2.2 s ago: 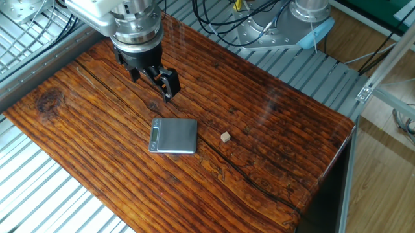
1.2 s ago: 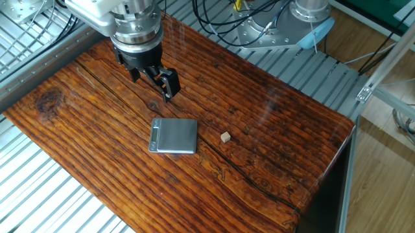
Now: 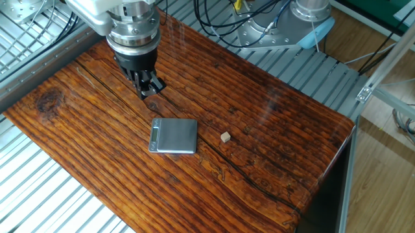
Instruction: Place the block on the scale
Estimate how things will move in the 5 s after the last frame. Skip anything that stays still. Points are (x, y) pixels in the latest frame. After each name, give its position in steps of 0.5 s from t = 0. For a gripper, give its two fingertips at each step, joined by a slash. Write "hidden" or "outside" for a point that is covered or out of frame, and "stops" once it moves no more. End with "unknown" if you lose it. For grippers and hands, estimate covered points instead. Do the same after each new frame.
gripper: (144, 95)/(143, 95) (143, 95)/(143, 95) (143, 95)/(142, 95) (143, 95)/(142, 95) (145, 99)/(145, 99) (149, 101)/(148, 101) (172, 109)/(172, 108) (206, 110)/(206, 110) (224, 111)/(224, 111) (232, 112)/(232, 111) (231, 103)/(231, 103)

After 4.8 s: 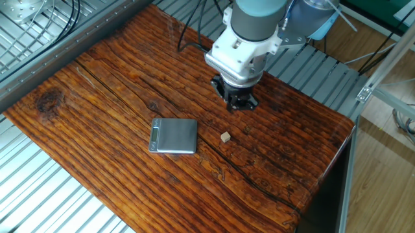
gripper: (232, 106)/(232, 106) (232, 106)/(230, 105) (238, 122)/(220, 112) (245, 135)/(224, 122) (238, 137)/(223, 125) (235, 137)/(222, 124) (234, 140)/(222, 128) (232, 142)/(221, 130) (232, 141)/(221, 130) (233, 141)/(223, 131) (232, 140)/(225, 132)

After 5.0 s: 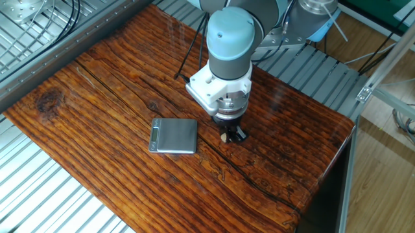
small wooden block: (226, 137) (225, 136) (215, 131) (198, 130) (192, 132) (199, 131) (202, 131) (191, 133) (181, 133) (176, 133) (175, 134)
gripper: (232, 139)/(225, 132) (231, 137)/(226, 131) (224, 131)/(219, 126) (205, 129)/(199, 125) (195, 133)/(188, 129) (206, 131)/(199, 128) (209, 131)/(202, 128) (197, 133)/(189, 130) (187, 133)/(179, 131) (182, 133)/(174, 131) (181, 133)/(173, 132)

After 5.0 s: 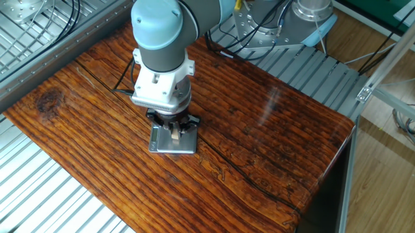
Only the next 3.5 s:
gripper: (181, 133)/(173, 131) (181, 134)/(173, 133) (182, 135)/(170, 133) (184, 134)/(170, 132) (188, 131)/(174, 128) (196, 127)/(184, 124) (215, 132)/(208, 129) (227, 134)/(222, 131)

